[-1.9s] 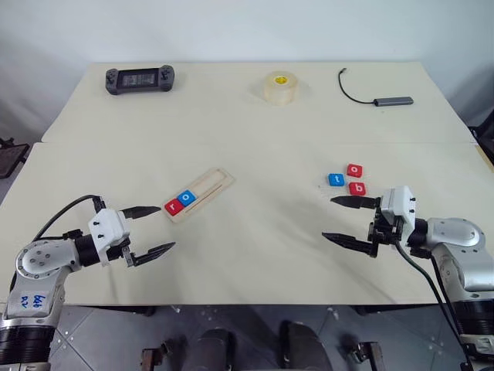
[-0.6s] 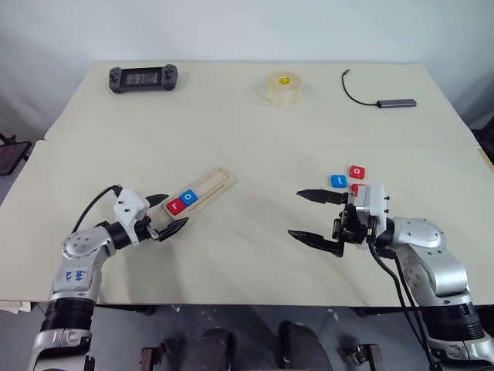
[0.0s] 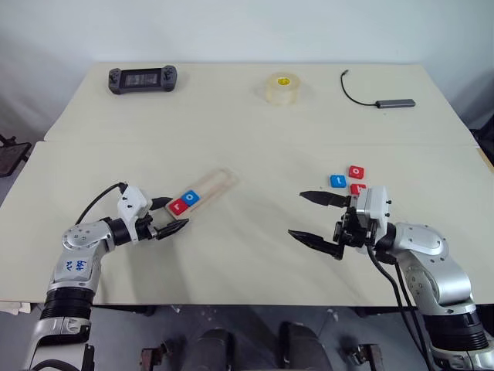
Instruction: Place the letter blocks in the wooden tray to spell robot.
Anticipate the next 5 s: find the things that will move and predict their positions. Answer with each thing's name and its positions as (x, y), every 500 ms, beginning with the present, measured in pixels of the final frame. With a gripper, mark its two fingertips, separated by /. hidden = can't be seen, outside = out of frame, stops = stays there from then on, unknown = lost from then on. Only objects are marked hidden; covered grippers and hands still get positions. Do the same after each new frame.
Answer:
wooden tray: (202, 195) (233, 201) (279, 217) (284, 225) stops
red letter r block: (178, 206) (209, 209) (251, 217) stops
blue letter o block: (190, 198) (224, 202) (268, 215) (272, 222) stops
red letter b block: (358, 189) (365, 193) (364, 192) (364, 192) (365, 193) (364, 192) (364, 192) (364, 192) (363, 191) (365, 214) (364, 227)
left gripper: (173, 199)/(189, 220) (203, 201)/(216, 225) (247, 207)/(253, 234) (253, 210)/(253, 241) (213, 208)/(218, 241) (210, 202)/(221, 235) (211, 198)/(226, 230) (214, 197)/(229, 230) (217, 196)/(232, 230) (228, 198)/(240, 232) (234, 197)/(244, 231)
right gripper: (299, 194)/(288, 230) (320, 202)/(307, 237) (364, 224)/(346, 256) (379, 235)/(358, 265) (420, 230)/(388, 249) (406, 179)/(372, 195) (385, 167)/(355, 179) (378, 183)/(353, 190) (372, 188)/(355, 192) (372, 213)/(358, 215) (375, 221)/(350, 225)

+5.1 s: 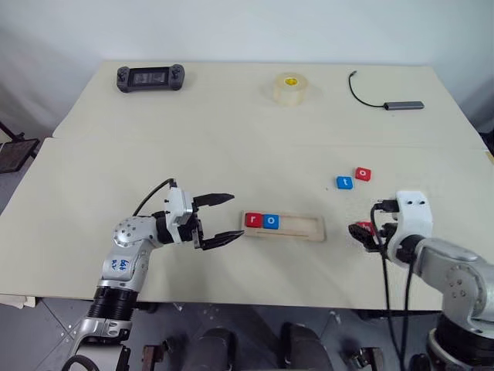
red letter b block: (364, 229) (363, 228) (364, 229) (354, 220) (293, 220) (292, 223) (292, 223) (293, 223) (281, 222) stops
left gripper: (235, 196)/(245, 231) (235, 199)/(243, 236) (244, 212)/(248, 254) (241, 213)/(245, 254) (235, 208)/(242, 247) (233, 209)/(242, 247) (234, 208)/(241, 247) (235, 206)/(242, 245) (234, 205)/(242, 244) stops
right gripper: (376, 222)/(348, 226) (367, 213)/(357, 244) (363, 213)/(360, 243) (352, 212)/(351, 227) (291, 212)/(292, 228) (286, 206)/(286, 233) (313, 211)/(312, 225) (302, 220)/(301, 223) (288, 220)/(287, 223) (303, 217)/(299, 224) (377, 207)/(356, 231)

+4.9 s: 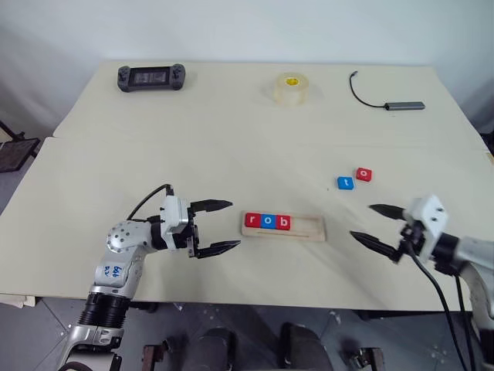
red letter o block: (364, 175) (360, 173) (362, 173) (363, 173) (357, 172) hidden (352, 216) (353, 221) (352, 222) (351, 222) (341, 219)
left gripper: (233, 203)/(241, 242) (233, 199)/(241, 237) (235, 199)/(244, 235) (237, 199)/(246, 236) (238, 199)/(247, 237) (238, 199)/(248, 236) (244, 201)/(252, 239) (246, 201)/(253, 238) (247, 200)/(253, 239) (247, 200)/(253, 240) (243, 200)/(250, 239)
right gripper: (368, 206)/(350, 232) (414, 212)/(379, 226) (387, 161)/(357, 175) (381, 168)/(350, 180) (370, 165)/(347, 170) (363, 173)/(348, 176) (361, 202)/(346, 205) (365, 212)/(341, 216) (362, 208)/(352, 231) (351, 206)/(351, 234) (342, 212)/(342, 228)

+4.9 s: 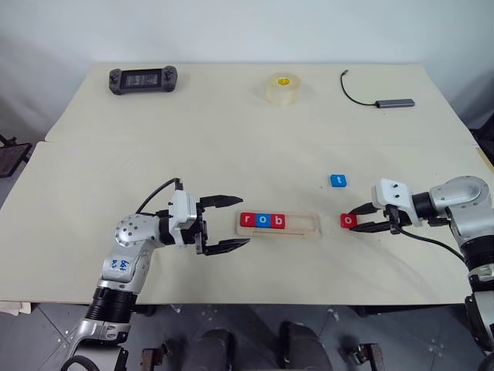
red letter o block: (348, 220) (313, 216) (299, 219) (298, 220) (297, 220) (290, 222) stops
blue letter t block: (338, 180) hidden (340, 181) hidden hidden (340, 181) (341, 181) (341, 181) (343, 182) (342, 181) (352, 191)
left gripper: (243, 200)/(250, 240) (242, 198)/(249, 238) (240, 200)/(249, 238) (239, 200)/(248, 238) (239, 200)/(248, 238) (238, 201)/(246, 239) (237, 202)/(246, 240) (230, 200)/(240, 237) (230, 196)/(240, 232) (231, 198)/(241, 233) (233, 200)/(243, 236)
right gripper: (349, 213)/(349, 229) (313, 208)/(314, 224) (299, 210)/(300, 228) (305, 205)/(305, 231) (309, 211)/(309, 214) (296, 214)/(296, 216) (321, 218)/(320, 224) (386, 215)/(363, 229) (379, 185)/(349, 198) (355, 177)/(335, 182) (360, 190)/(343, 194)

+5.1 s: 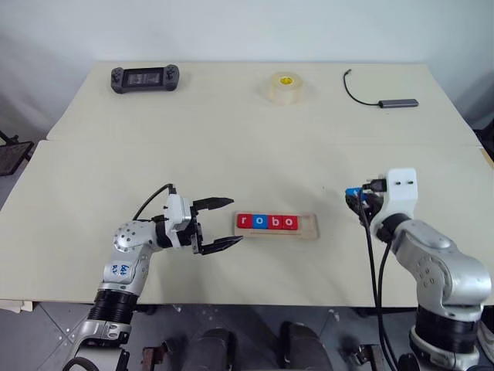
blue letter t block: (354, 194) (343, 227) (342, 226) (343, 227) (336, 213) (315, 219) (306, 222) stops
left gripper: (234, 200)/(243, 237) (240, 200)/(248, 237) (235, 199)/(244, 236) (237, 205)/(245, 244) (238, 203)/(246, 243) (238, 201)/(248, 240) (238, 200)/(248, 239) (238, 200)/(248, 239) (238, 200)/(247, 238) (237, 200)/(246, 237) (209, 199)/(222, 233)
right gripper: (362, 193)/(346, 197) (352, 217)/(321, 227) (346, 198)/(340, 232) (343, 212)/(344, 240) (338, 206)/(338, 222) (317, 211)/(318, 227) (307, 209)/(310, 235) (310, 209)/(311, 234) (312, 216)/(313, 226) (316, 220)/(315, 223) (346, 213)/(340, 238)

